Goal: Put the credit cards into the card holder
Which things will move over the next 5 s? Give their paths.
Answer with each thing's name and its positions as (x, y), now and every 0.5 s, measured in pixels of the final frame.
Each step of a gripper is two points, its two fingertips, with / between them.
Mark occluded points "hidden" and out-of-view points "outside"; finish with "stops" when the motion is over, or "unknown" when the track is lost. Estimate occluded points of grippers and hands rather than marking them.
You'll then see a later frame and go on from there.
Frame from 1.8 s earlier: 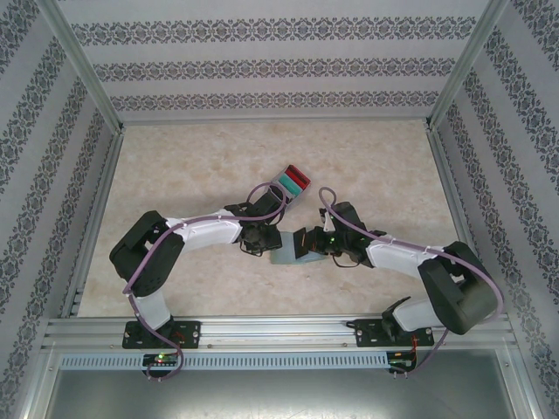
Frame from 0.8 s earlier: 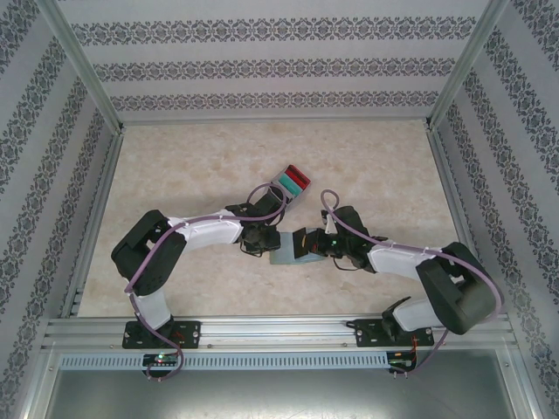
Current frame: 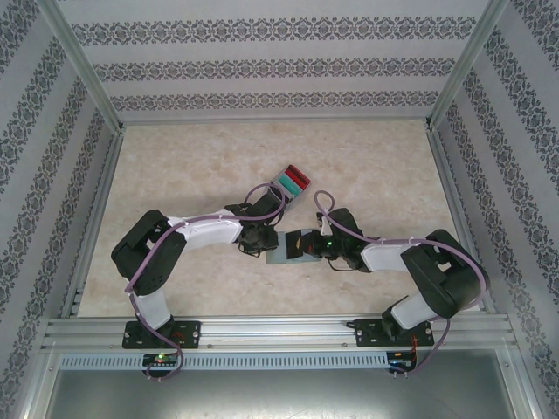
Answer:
black credit card: (294, 244) (286, 244) (283, 245) stops
robot's left gripper: (266, 248)/(271, 247) (265, 248)/(270, 247) (265, 248)/(270, 247) (265, 248)/(271, 246) (264, 247)/(274, 245) (264, 247)/(272, 246) (262, 246)/(273, 244) (242, 221)/(256, 214) (242, 218)/(256, 210) (241, 224)/(254, 215) (239, 225)/(252, 216)
robot's right gripper: (298, 245)/(298, 245) (291, 246)/(291, 246) (289, 246)/(295, 248) (290, 248)/(291, 248) (285, 248)/(287, 248) (299, 247)/(302, 247) (305, 229)/(314, 229) (285, 189)/(295, 186) (276, 193)/(286, 187) (279, 194)/(289, 187) (283, 191)/(290, 185)

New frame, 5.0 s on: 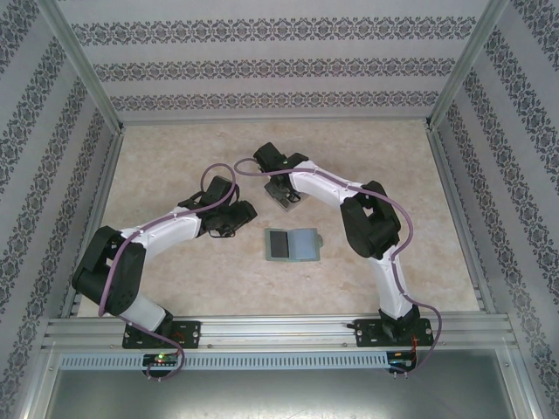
black credit card: (279, 195) (282, 193) (283, 192) (283, 191) (284, 191) (285, 190) (285, 189) (288, 187) (291, 188) (282, 194) (281, 194)
clear tray of cards: (287, 188) (290, 186) (291, 185) (291, 185) (292, 185) (293, 184) (293, 183) (296, 181) (300, 182) (292, 189) (291, 190)
robot's right gripper: (283, 191)/(291, 185) (285, 189)/(293, 183) (286, 188)/(294, 182) (288, 186)/(295, 181) (287, 186)/(296, 181) (288, 188)/(297, 181) (290, 184)/(296, 179) (292, 181)/(298, 177) (291, 181)/(294, 180) (280, 193)/(285, 192) (283, 193)/(284, 192)

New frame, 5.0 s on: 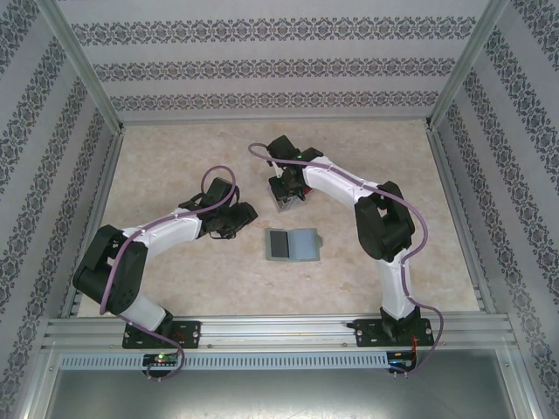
black credit card: (281, 194) (281, 194) (281, 194) (283, 193) (285, 192) (288, 192) (289, 192) (290, 191) (292, 189) (295, 184) (294, 181)
teal credit card: hidden (292, 189) (292, 188) (294, 188) (296, 187) (298, 186) (300, 185) (301, 185) (303, 184) (308, 182) hidden
clear tray of cards: (291, 190) (291, 190) (291, 190) (293, 190) (294, 189) (296, 188) (298, 187) (299, 187) (302, 186) (306, 184) (309, 183)
robot's right gripper: (283, 193)/(284, 192) (282, 191)/(290, 188) (281, 189)/(291, 184) (282, 189)/(291, 183) (286, 186)/(294, 180) (290, 186)/(296, 182) (292, 185)/(297, 181) (293, 184)/(298, 181) (296, 181)/(300, 179) (295, 177)/(297, 176) (299, 174)/(299, 174)

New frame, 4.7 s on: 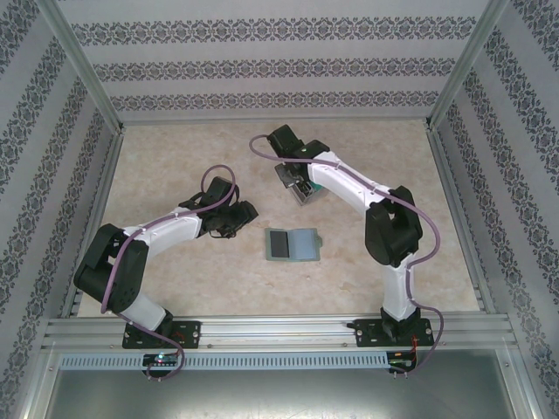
black credit card: (296, 182) (293, 180) (289, 178) (286, 176) (284, 179) (281, 197) (277, 239) (279, 240) (282, 241) (285, 242) (289, 240)
robot's left gripper: (241, 227)/(254, 217) (251, 203)/(265, 190) (274, 185)/(283, 171) (280, 176)/(281, 173) (279, 178)/(279, 177) (273, 194)/(273, 194) (275, 237)/(275, 237) (280, 240)/(280, 240) (282, 241)/(282, 241) (283, 237)/(283, 237) (285, 237)/(286, 237)
robot's right gripper: (296, 172)/(297, 172) (302, 167)/(302, 167) (293, 174)/(293, 174) (292, 172)/(293, 174) (291, 171)/(292, 175) (299, 187)/(304, 194) (299, 233)/(303, 235) (310, 239)/(314, 241) (310, 237)/(315, 239) (312, 237)/(318, 239) (319, 240)/(325, 242)

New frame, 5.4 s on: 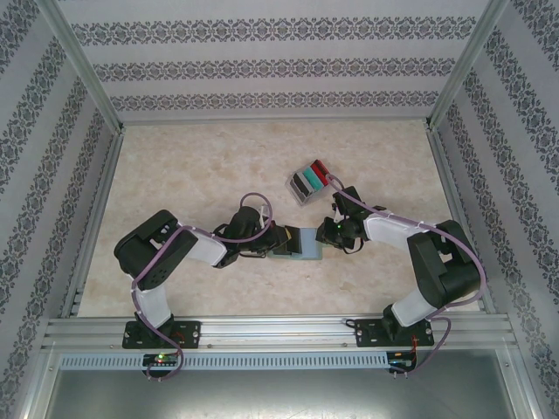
black credit card: (293, 239) (291, 242) (300, 242) stops
teal credit card: (311, 179) (311, 179) (311, 179) (311, 179) (311, 179) (311, 179) (311, 179) (311, 179) (301, 189) (289, 200) (289, 201)
clear tray of cards: (309, 182) (309, 182) (309, 182) (309, 182) (309, 182) (309, 182) (309, 182) (309, 182) (300, 191) (288, 202) (288, 203)
robot's left gripper: (289, 237)/(290, 237) (289, 240)/(289, 239) (298, 238)/(298, 238) (292, 242)/(295, 240) (297, 242)/(297, 242) (297, 242)/(301, 240) (285, 233)/(296, 229) (270, 215)/(281, 208) (258, 207)/(271, 198) (264, 204)/(272, 197) (265, 206)/(272, 200)
robot's right gripper: (319, 240)/(325, 242) (319, 240)/(325, 242) (319, 240)/(325, 242) (319, 240)/(325, 242) (319, 239)/(325, 242) (318, 238)/(325, 241) (325, 181)/(342, 187) (312, 156)/(329, 161) (297, 174)/(311, 179) (300, 176)/(317, 178) (290, 181)/(302, 179)

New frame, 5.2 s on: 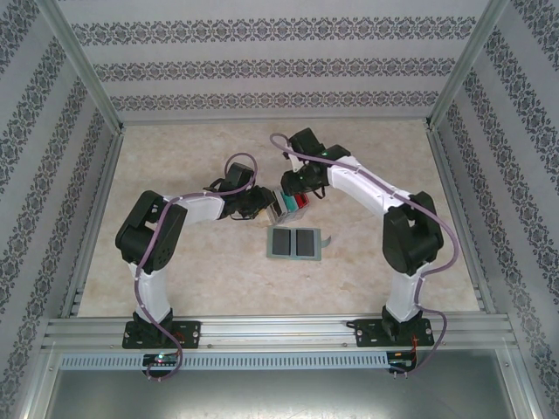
teal credit card: (289, 202) (289, 202) (289, 202) (289, 202) (289, 202) (289, 202) (289, 202) (289, 202) (289, 202) (292, 195) (300, 182)
robot's left gripper: (265, 207)/(272, 201) (266, 207)/(272, 202) (266, 207)/(272, 201) (266, 207)/(272, 201) (266, 207)/(272, 201) (266, 207)/(273, 201) (266, 207)/(273, 201) (266, 207)/(273, 201) (266, 207)/(273, 201) (264, 208)/(272, 201) (263, 193)/(277, 181)
robot's right gripper: (289, 189)/(300, 186) (286, 197)/(296, 192) (288, 199)/(299, 193) (291, 195)/(299, 191) (292, 194)/(298, 191) (292, 194)/(297, 191) (293, 192)/(299, 189) (292, 193)/(296, 191) (293, 192)/(294, 191) (293, 186)/(293, 186) (307, 177)/(307, 177)

